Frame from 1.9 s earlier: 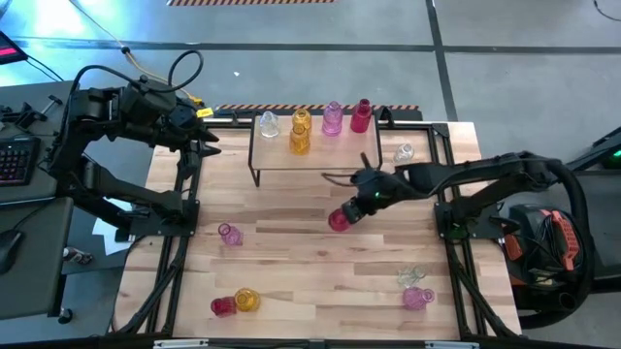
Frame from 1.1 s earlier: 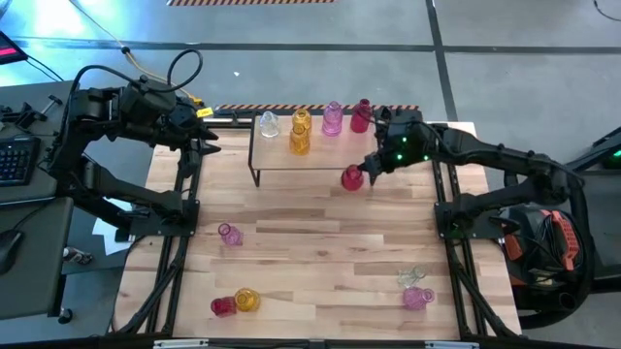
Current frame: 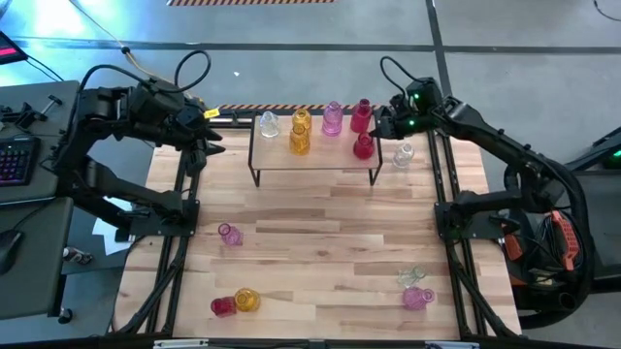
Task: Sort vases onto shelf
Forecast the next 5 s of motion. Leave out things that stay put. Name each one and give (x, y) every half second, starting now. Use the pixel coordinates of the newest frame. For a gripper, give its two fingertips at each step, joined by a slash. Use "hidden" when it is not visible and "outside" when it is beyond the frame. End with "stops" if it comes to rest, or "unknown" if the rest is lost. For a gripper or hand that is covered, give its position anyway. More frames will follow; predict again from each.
robot's left gripper: (222, 140)/(225, 149) (225, 139)/(228, 149) (227, 137)/(230, 147) (227, 137)/(230, 147) (227, 137)/(230, 147) (227, 137)/(230, 147) (227, 137)/(230, 147) (223, 142)/(226, 151) (218, 175)/(220, 184) (212, 209)/(213, 217) (218, 234)/(218, 243)
robot's right gripper: (369, 134)/(369, 134) (369, 129)/(369, 129) (370, 128)/(370, 128) (369, 125)/(369, 125) (369, 125)/(369, 125) (367, 125)/(368, 124) (370, 117)/(372, 117) (378, 130)/(379, 129) (376, 151)/(377, 150) (373, 156)/(375, 155) (374, 157)/(376, 157)

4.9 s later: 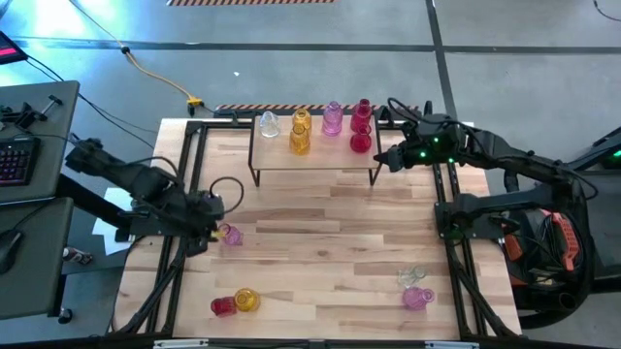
pink glass vase: (230, 235) (230, 235) (230, 235) (230, 235) (230, 235) (230, 235) (232, 235) (232, 235) (238, 235) (252, 226) (275, 207)
robot's left gripper: (217, 232)/(217, 241) (223, 236)/(223, 246) (223, 230)/(223, 239) (221, 229)/(221, 238) (222, 229)/(222, 239) (225, 229)/(225, 238) (227, 225)/(227, 234) (228, 228)/(228, 230) (227, 231)/(227, 232) (245, 221)/(245, 222) (269, 199)/(269, 200)
robot's right gripper: (373, 157)/(375, 157) (374, 157)/(376, 156) (374, 156)/(376, 156) (374, 157)/(376, 156) (375, 157)/(377, 157) (375, 157)/(377, 156) (375, 156)/(377, 155) (376, 157)/(378, 156) (376, 158)/(378, 157) (374, 165)/(377, 163) (358, 167)/(361, 162)

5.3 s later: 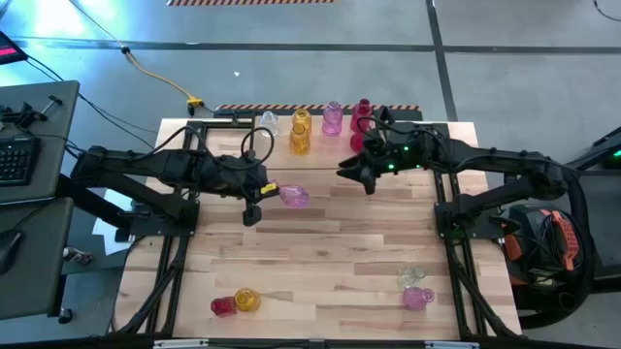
pink glass vase: (292, 196) (299, 198) (307, 201) (315, 203) (320, 205) (322, 205) (323, 206) (325, 207) (326, 208) (325, 212) (324, 213)
robot's left gripper: (279, 191)/(279, 192) (292, 193)/(292, 194) (295, 192)/(295, 193) (306, 196)/(306, 197) (308, 196)/(308, 197) (308, 197)/(308, 198) (309, 195)/(309, 197) (314, 195)/(314, 196) (314, 194)/(314, 196) (314, 191)/(314, 195) (317, 185)/(317, 185)
robot's right gripper: (336, 172)/(338, 166) (320, 172)/(320, 166) (311, 184)/(311, 178) (309, 197)/(309, 190) (310, 202)/(309, 195) (313, 207)/(312, 200) stops

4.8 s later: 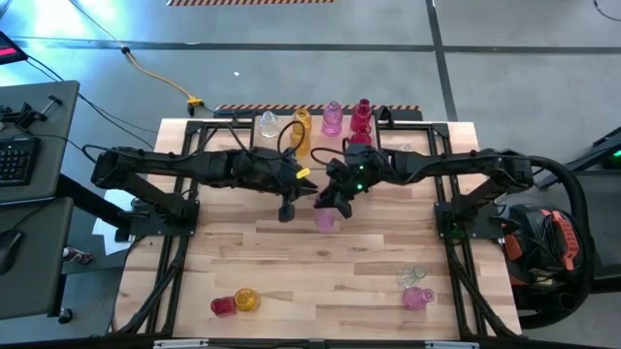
pink glass vase: (324, 214) (325, 211) (341, 168) (336, 162) (333, 158) (334, 153) (333, 144) (331, 140) stops
robot's left gripper: (317, 186)/(318, 189) (311, 179)/(311, 179) (284, 159)/(284, 160) (263, 160)/(263, 161) (261, 159)/(261, 160) (256, 141)/(257, 142) (254, 134)/(254, 135) stops
robot's right gripper: (315, 206)/(315, 203) (316, 203)/(316, 200) (337, 162)/(338, 158) (338, 155)/(341, 152) (330, 154)/(334, 152) (332, 145)/(336, 144) (329, 137)/(333, 136) (329, 133)/(333, 132) stops

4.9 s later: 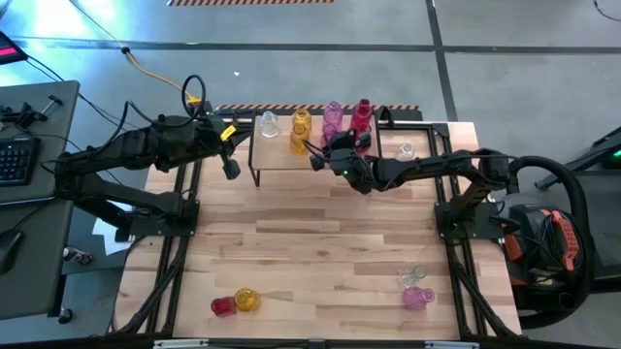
robot's left gripper: (252, 130)/(253, 131) (252, 130)/(253, 131) (252, 130)/(253, 131) (252, 130)/(253, 131) (248, 132)/(248, 133) (228, 151)/(229, 152) (234, 172)/(235, 173) (240, 181)/(240, 181) stops

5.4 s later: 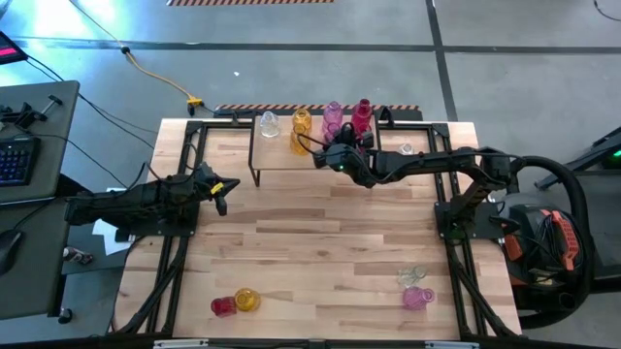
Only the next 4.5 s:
robot's right gripper: (325, 136)/(337, 132) (326, 132)/(338, 128) (324, 130)/(337, 125) (328, 133)/(340, 127) (335, 178)/(343, 170) (354, 218)/(362, 215) (387, 255)/(398, 253) (419, 264)/(431, 261) (424, 269)/(437, 265) (420, 272)/(432, 268)

